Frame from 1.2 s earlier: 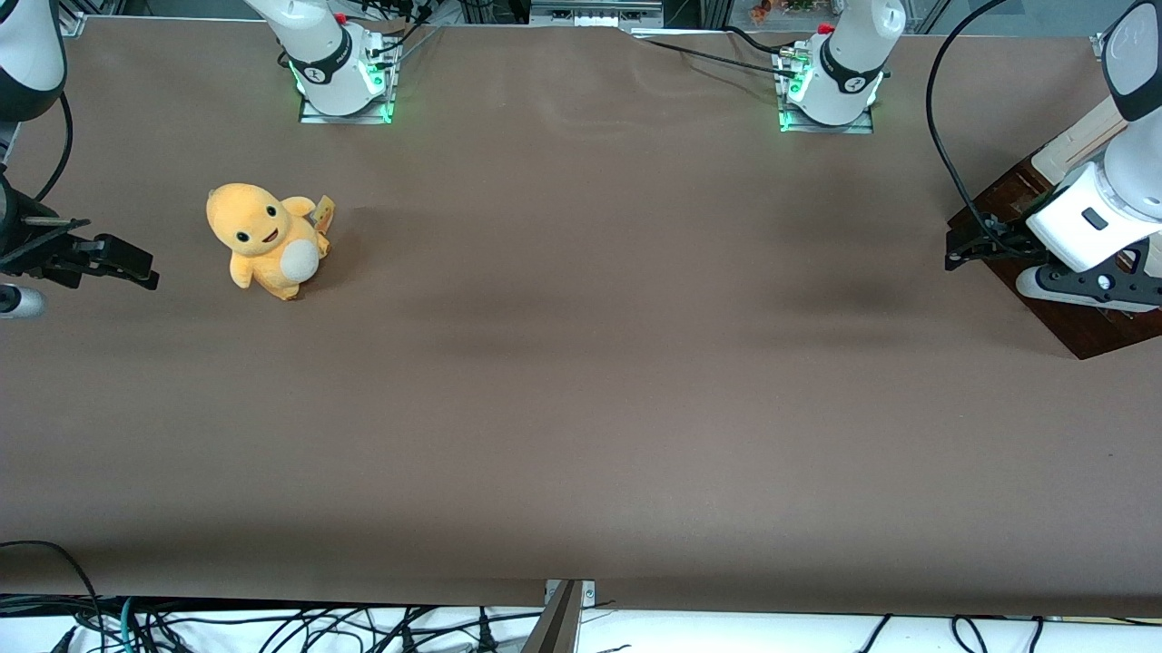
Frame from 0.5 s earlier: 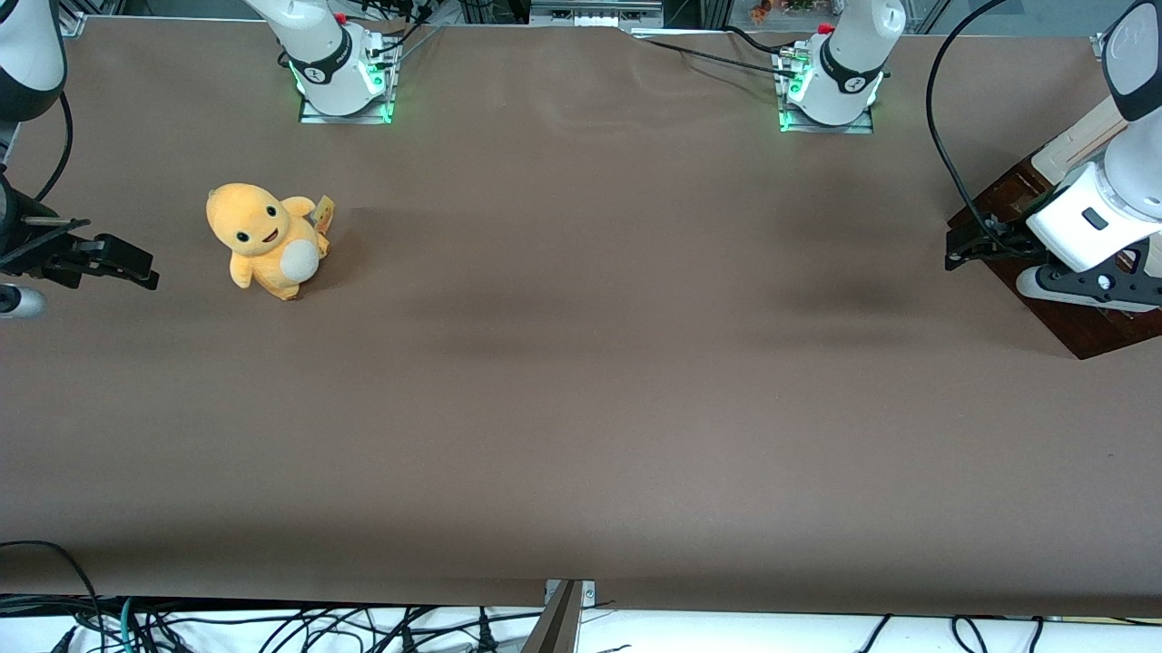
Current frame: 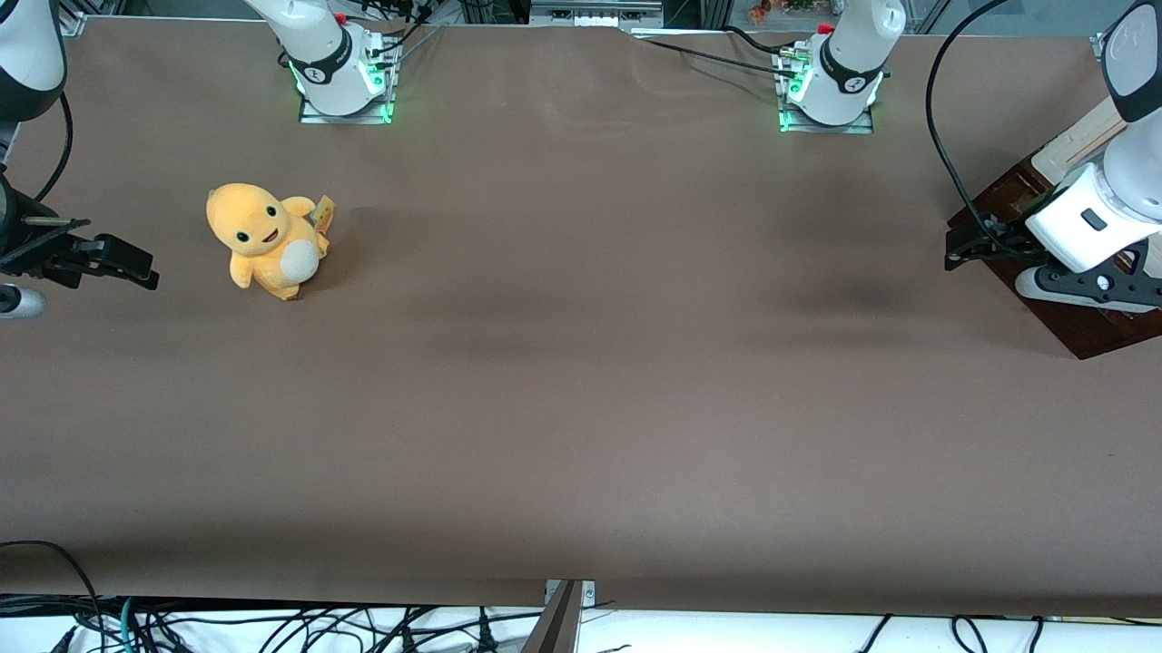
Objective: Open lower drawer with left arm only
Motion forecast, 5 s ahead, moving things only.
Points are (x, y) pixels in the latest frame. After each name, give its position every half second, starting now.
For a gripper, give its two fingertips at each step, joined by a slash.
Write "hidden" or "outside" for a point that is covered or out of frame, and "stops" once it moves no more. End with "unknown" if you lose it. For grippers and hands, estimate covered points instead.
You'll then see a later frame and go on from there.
gripper: (948, 265)/(1019, 275) (947, 266)/(1018, 275) (946, 267)/(1016, 276) (941, 277)/(1009, 285) (1002, 276)/(1073, 275) (990, 282)/(1059, 263) (988, 284)/(1045, 264) (1012, 283)/(1053, 261) (1045, 269)/(1078, 251) (1053, 263)/(1074, 252) (1061, 260)/(1070, 255)

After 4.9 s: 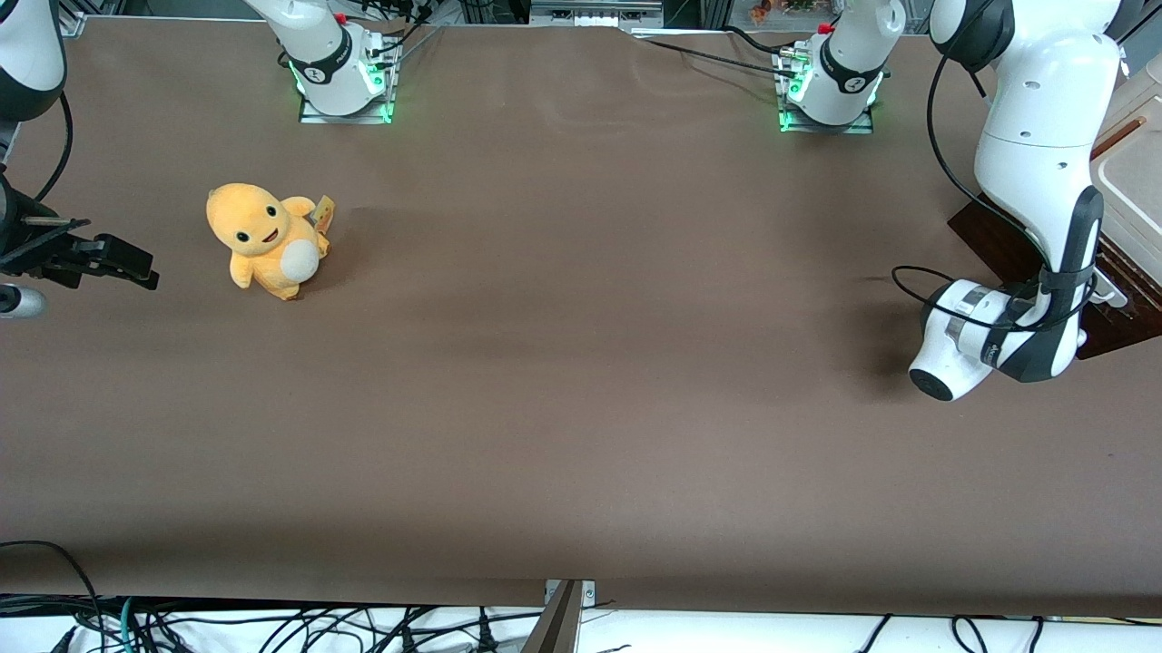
dark wooden lower drawer with white handle: (1075, 265) (1075, 265) (1070, 267) (1063, 269) (1056, 272) stops
gripper: (1062, 259)/(1070, 255) (1061, 260)/(1070, 255) (1054, 265)/(1062, 260) (1040, 275)/(1048, 270) (1029, 283)/(1037, 278) (1025, 284)/(1034, 279) (993, 299)/(1030, 278) (1009, 307)/(1067, 285) (983, 294)/(1061, 277) (951, 293)/(1025, 292) (940, 277)/(1010, 278)

